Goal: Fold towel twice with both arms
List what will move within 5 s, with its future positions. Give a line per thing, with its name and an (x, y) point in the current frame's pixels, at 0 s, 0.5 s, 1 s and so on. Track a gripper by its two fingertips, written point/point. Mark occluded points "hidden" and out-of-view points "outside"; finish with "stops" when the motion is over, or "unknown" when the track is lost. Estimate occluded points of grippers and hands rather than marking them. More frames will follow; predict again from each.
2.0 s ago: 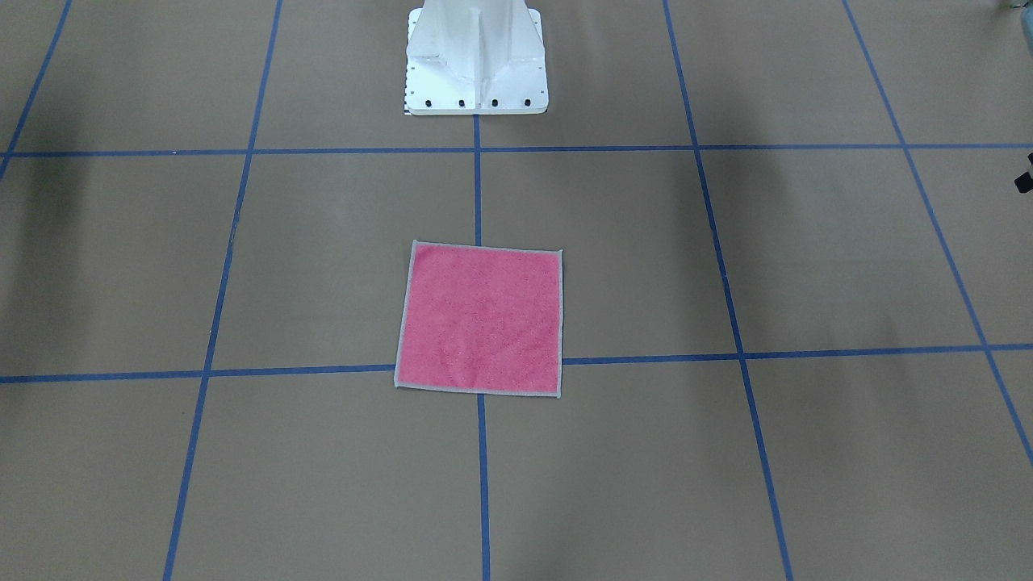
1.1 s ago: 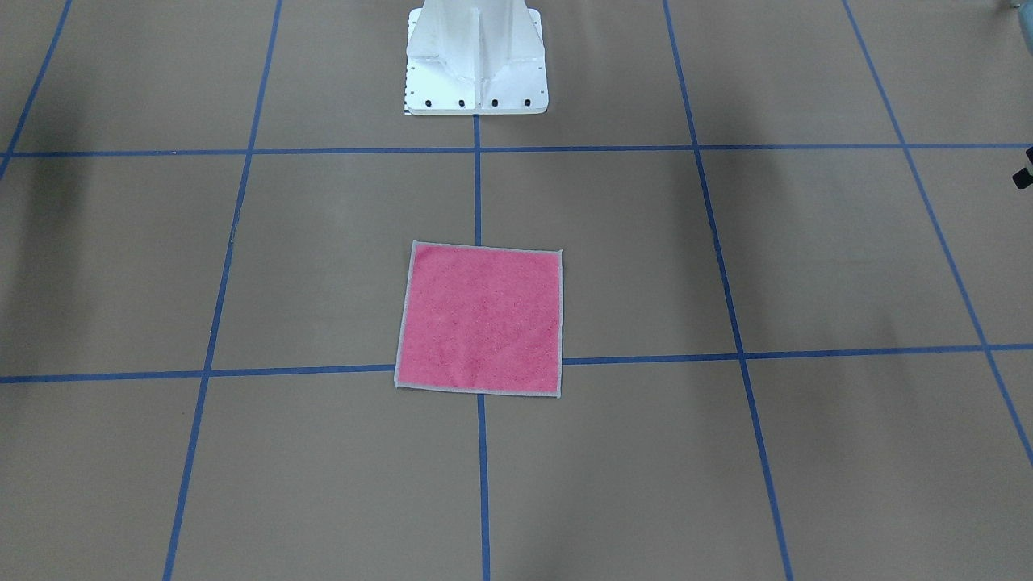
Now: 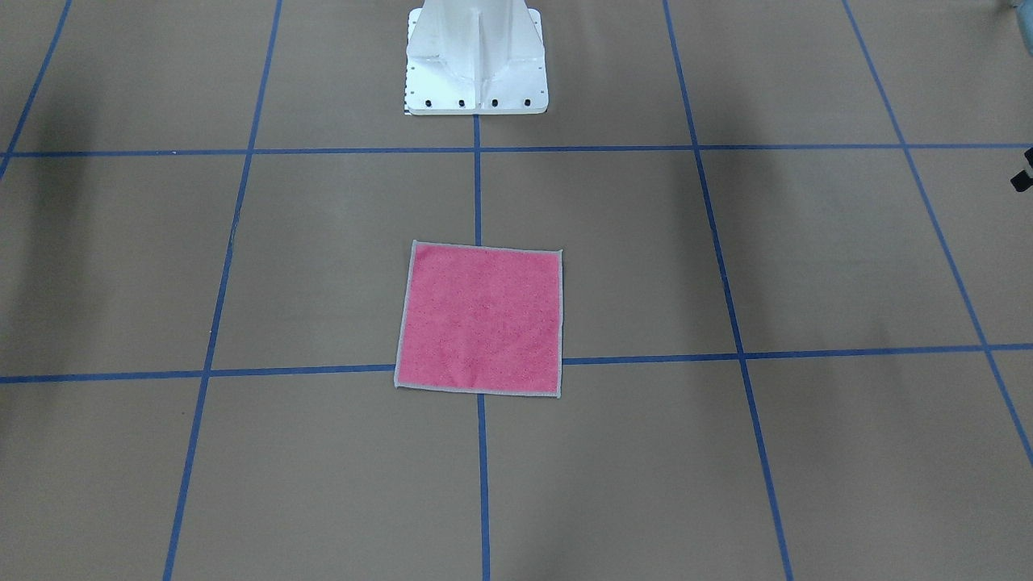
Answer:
robot's left gripper: outside/(1016, 189) outside/(1014, 188) outside/(1010, 192) (1014, 208)/(963, 208) (862, 241)/(817, 246) (752, 240)/(708, 250) (728, 239)/(684, 251) stops
robot's right gripper: outside outside (38, 219)/outside (158, 228)/(106, 225) (305, 231)/(261, 218) (409, 221)/(370, 205) (436, 241)/(405, 219) (440, 252)/(416, 230) (433, 256)/(411, 234) (428, 253)/(416, 242) (424, 249)/(420, 246)

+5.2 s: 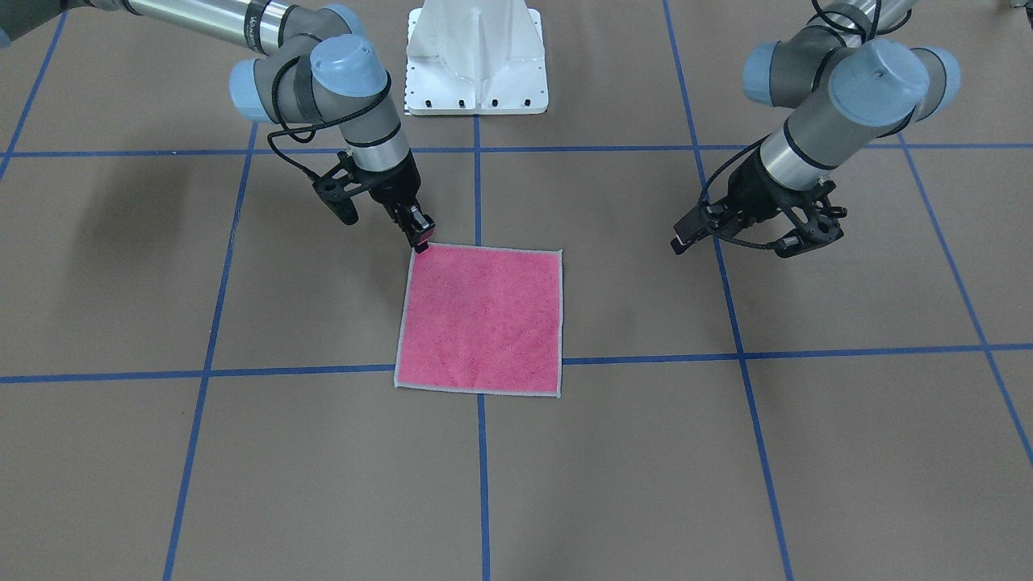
robot's left gripper: (720, 238)/(676, 250) (719, 238)/(675, 249) (716, 236)/(672, 249) (716, 236)/(672, 248) (716, 236)/(672, 248) (711, 238)/(667, 251) (653, 234)/(609, 248) (596, 226)/(554, 241) (574, 228)/(533, 242) (565, 233)/(526, 247) (558, 228)/(522, 241)
robot's right gripper: (424, 250)/(419, 246) (422, 252)/(417, 247) (420, 253)/(416, 249) (420, 252)/(416, 248) (419, 250)/(417, 248) (418, 247)/(418, 247) (408, 241)/(408, 241) stops

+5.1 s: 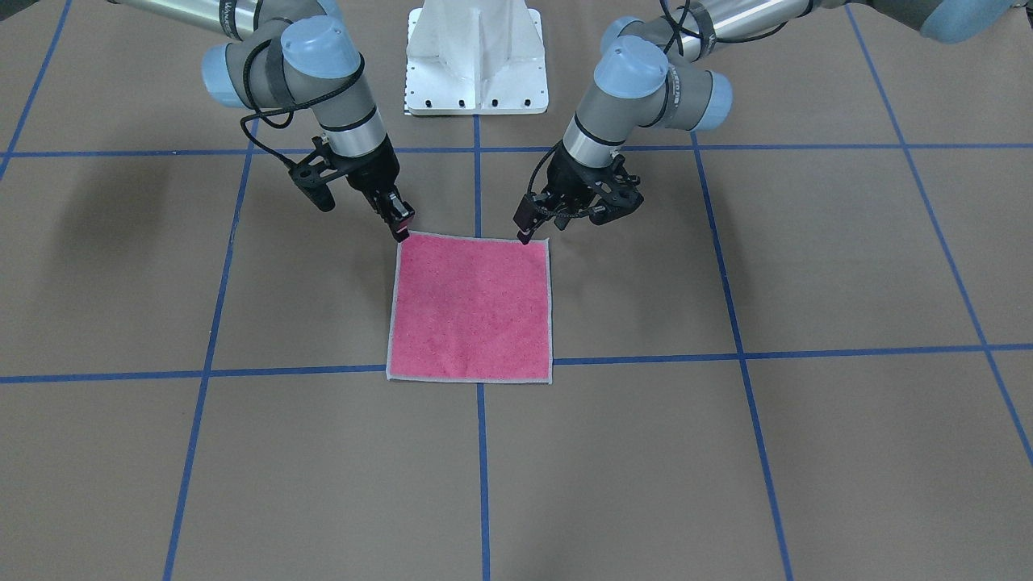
pink and grey towel: (471, 307) (470, 306) (470, 305) (470, 305) (469, 304) (468, 303) (467, 302) (465, 292) (463, 274) (460, 257) (461, 265)
robot's left gripper: (557, 228)/(522, 241) (553, 234)/(525, 244) (552, 238)/(528, 247) (548, 239)/(527, 247) (544, 241)/(530, 247) (544, 241)/(532, 246) (536, 242)/(535, 243) (536, 228)/(536, 228) (520, 201)/(519, 201) (512, 190)/(512, 190) (524, 211)/(524, 211)
robot's right gripper: (404, 238)/(403, 237) (402, 236)/(402, 236) (402, 236)/(401, 236) (402, 237)/(401, 236) (400, 237)/(400, 237) (399, 237)/(398, 236) (399, 234)/(398, 234) (395, 224)/(395, 224) (399, 196)/(399, 196) (397, 195)/(397, 195) (389, 228)/(389, 227)

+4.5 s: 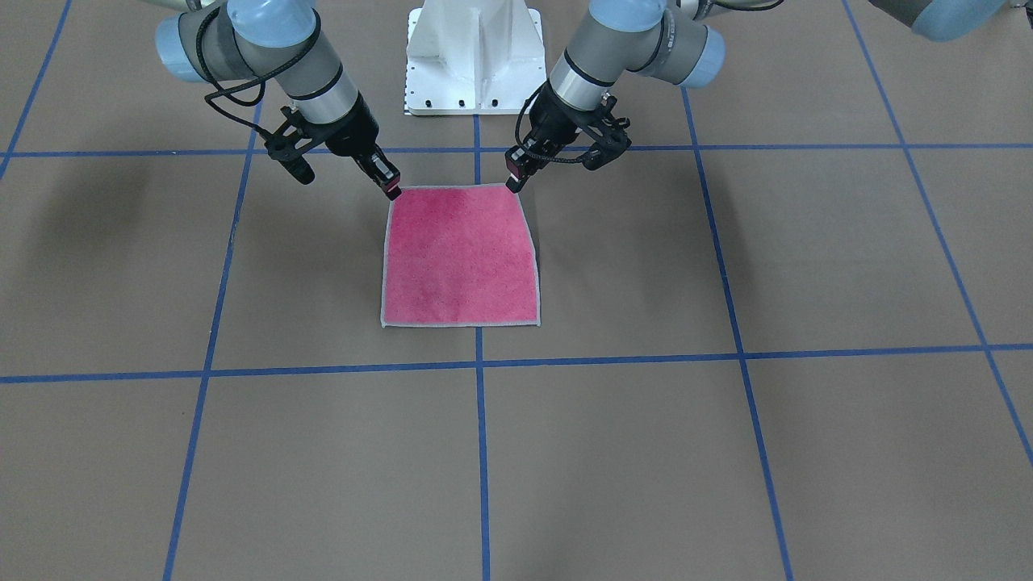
pink and grey towel: (460, 257) (461, 265) (461, 274) (462, 282) (462, 285) stops
robot's left gripper: (512, 190)/(512, 190) (524, 211)/(524, 211) (522, 240)/(522, 240) (527, 258)/(526, 258) (526, 270)/(526, 270) (531, 276)/(531, 276) (531, 278)/(531, 278) (530, 299)/(524, 304) (547, 296)/(515, 321) (546, 282)/(509, 305) (559, 285)/(522, 310)
robot's right gripper: (397, 195)/(397, 195) (389, 228)/(389, 227) (387, 242)/(387, 242) (386, 251)/(386, 251) (389, 273)/(389, 273) (384, 285)/(384, 284) (384, 289)/(383, 288) (389, 305)/(377, 288) (399, 320)/(373, 283) (398, 296)/(371, 263) (407, 277)/(381, 248)

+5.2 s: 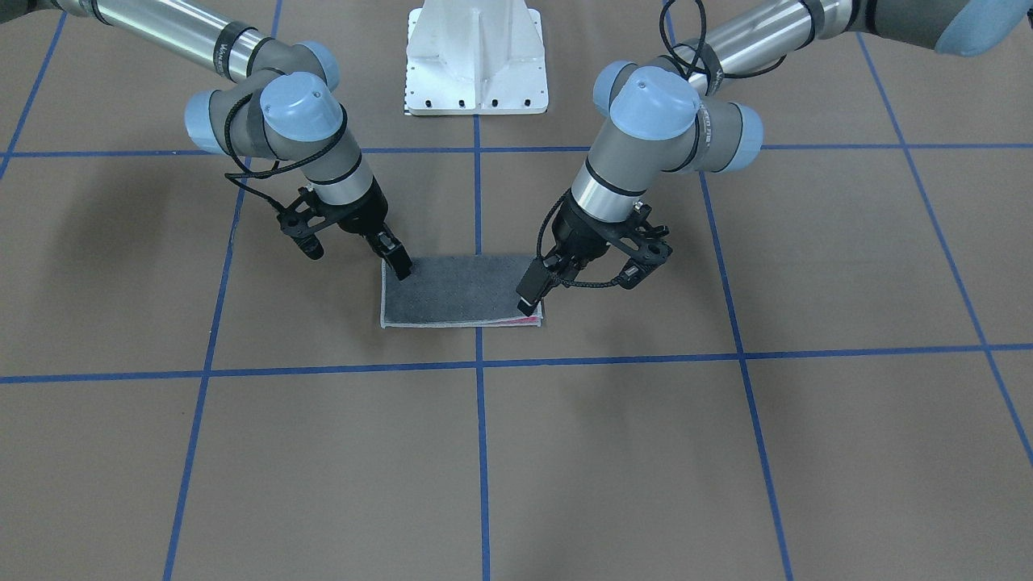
pink and grey towel: (462, 290) (462, 290) (462, 290) (462, 282) (462, 264) (462, 247) (469, 235) (481, 227) (486, 223) stops
robot's left gripper: (561, 286)/(525, 311) (560, 285)/(524, 311) (560, 287)/(523, 312) (560, 287)/(524, 313) (569, 275)/(533, 299) (584, 264)/(549, 288) stops
robot's right gripper: (406, 275)/(381, 248) (400, 271)/(386, 255) (394, 266)/(386, 257) (395, 257)/(395, 256) (395, 230)/(395, 229) (417, 185)/(417, 185) (451, 163)/(451, 163) (476, 156)/(476, 155) (486, 156)/(486, 155) (491, 155)/(491, 154) (500, 151)/(500, 151)

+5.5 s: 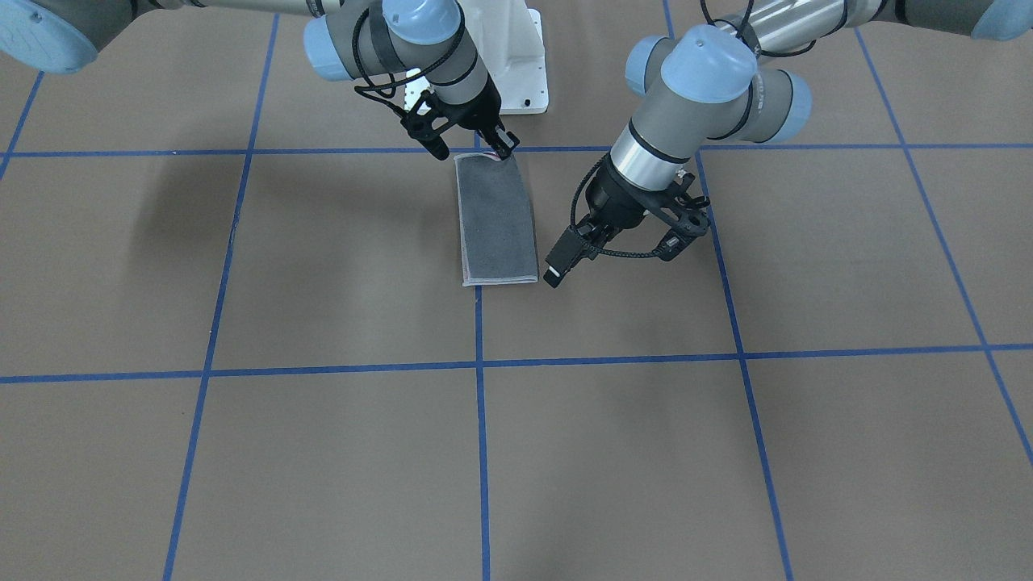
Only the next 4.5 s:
robot's left gripper: (586, 258)/(550, 282) (586, 258)/(551, 283) (586, 258)/(551, 283) (587, 256)/(552, 280) (590, 222)/(556, 241) (573, 178)/(543, 193) (552, 153)/(529, 161) (544, 146)/(522, 152) (539, 152)/(519, 157) (529, 159)/(511, 164)
robot's right gripper: (508, 155)/(507, 154) (510, 155)/(510, 155) (513, 156)/(511, 154) (523, 164)/(500, 143) (477, 205)/(447, 173) (405, 255)/(374, 222) (389, 266)/(358, 233) stops

